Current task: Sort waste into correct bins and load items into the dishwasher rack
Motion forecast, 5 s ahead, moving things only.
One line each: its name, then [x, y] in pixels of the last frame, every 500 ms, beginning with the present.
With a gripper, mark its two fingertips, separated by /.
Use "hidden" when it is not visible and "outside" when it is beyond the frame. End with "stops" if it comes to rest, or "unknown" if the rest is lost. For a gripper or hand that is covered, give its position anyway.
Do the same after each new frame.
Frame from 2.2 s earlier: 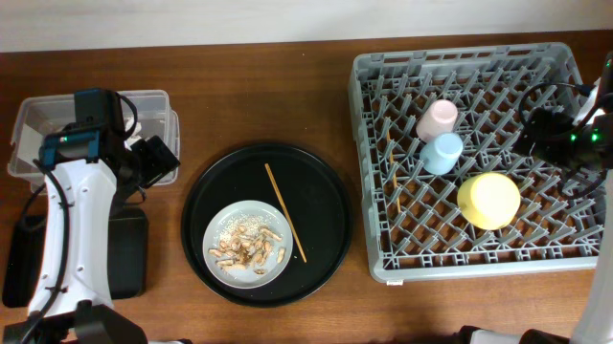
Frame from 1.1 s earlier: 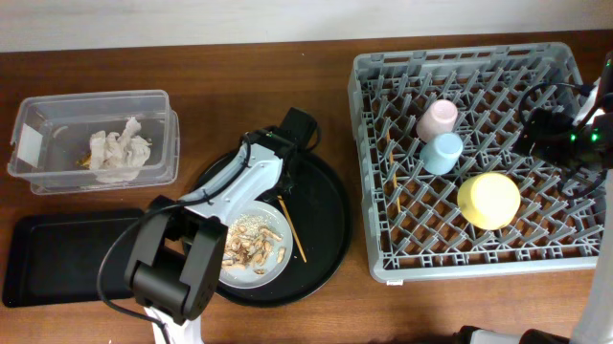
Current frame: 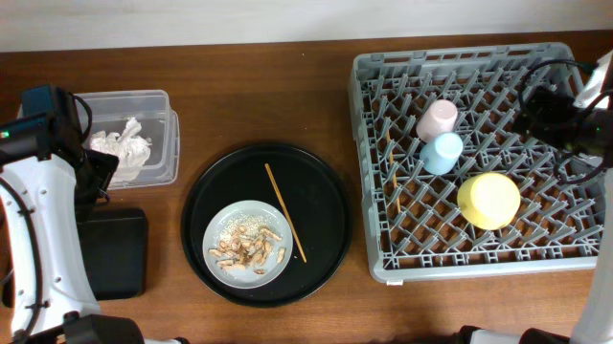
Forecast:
wooden chopstick: [285, 212] [285, 212] [285, 212] [295, 218] [347, 171] [381, 172] stops
small grey plate: [248, 244] [248, 244] [248, 244] [247, 244] [247, 244] [247, 244] [247, 244] [247, 244] [243, 242] [223, 231] [203, 221]
robot's left gripper: [76, 234]/[99, 183] [76, 234]/[99, 183] [76, 234]/[99, 183] [75, 234]/[99, 183] [76, 234]/[99, 183] [76, 234]/[99, 183] [76, 234]/[99, 183] [96, 230]/[117, 179] [268, 231]/[314, 221] [281, 250]/[296, 247] [272, 245]/[272, 245]
robot's right gripper: [516, 114]/[569, 141] [270, 170]/[308, 153] [274, 190]/[286, 185] [286, 191]/[286, 191] [420, 97]/[420, 97] [405, 124]/[413, 125] [428, 117]/[479, 122] [521, 115]/[579, 132] stops

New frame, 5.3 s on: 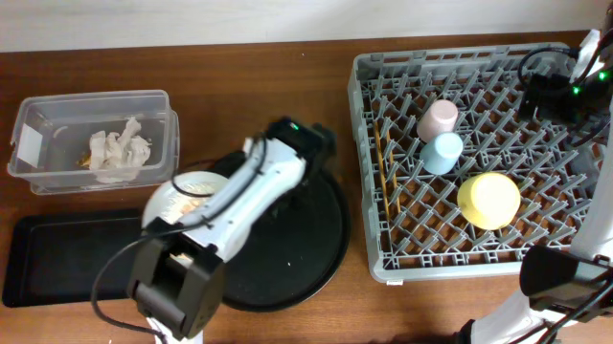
small grey plate: [191, 215] [103, 206] [77, 220] [77, 219] [76, 222] [111, 227] [235, 239] [240, 223] [241, 216] stops
round black tray: [263, 228] [263, 228] [263, 228] [263, 228] [263, 228] [263, 228] [261, 228] [250, 228] stops
robot's left gripper: [248, 217]/[248, 217] [126, 177]/[126, 177] [91, 173]/[91, 173] [44, 182]/[44, 182] [47, 189]/[47, 189] [55, 192]/[55, 192] [256, 206]/[256, 206] [247, 206]/[290, 198] [74, 222]/[119, 179] stops
robot's right gripper: [521, 115]/[580, 132] [521, 115]/[580, 132] [521, 115]/[580, 132] [521, 115]/[580, 132] [521, 115]/[580, 132] [521, 115]/[580, 132] [521, 115]/[580, 132] [521, 115]/[580, 132] [523, 98]/[581, 115] [315, 141]/[348, 126] [267, 190]/[288, 181]

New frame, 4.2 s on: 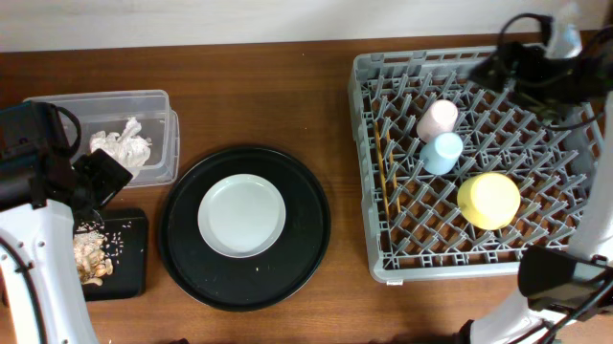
small grey plate: [241, 216] [241, 216] [241, 216] [258, 191] [339, 111] [430, 83] [417, 89] [409, 97] stops
robot's right gripper: [467, 76]/[505, 96] [244, 189]/[276, 158] [269, 194]/[288, 187] [279, 201]/[280, 201] [424, 94]/[425, 94] [467, 83]/[468, 83] [461, 82]/[461, 82] [415, 100]/[443, 98] [408, 151]/[473, 151] [386, 188]/[450, 181] [418, 205]/[467, 206]

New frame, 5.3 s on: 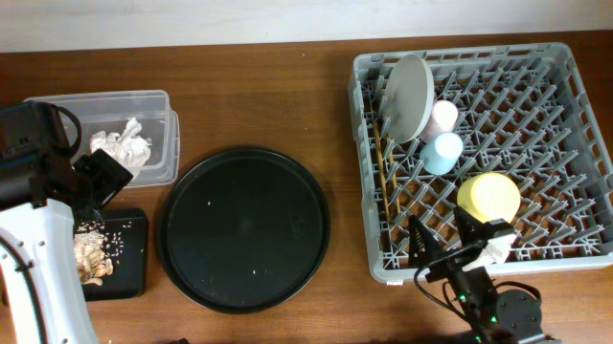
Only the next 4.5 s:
robot's left gripper: [71, 225]/[114, 181] [71, 225]/[114, 181] [71, 225]/[114, 181] [71, 225]/[114, 181] [129, 225]/[172, 197] [140, 225]/[186, 212] [144, 224]/[197, 218] stops
robot's right gripper: [413, 215]/[455, 207] [441, 203]/[485, 209] [442, 205]/[494, 206] stops

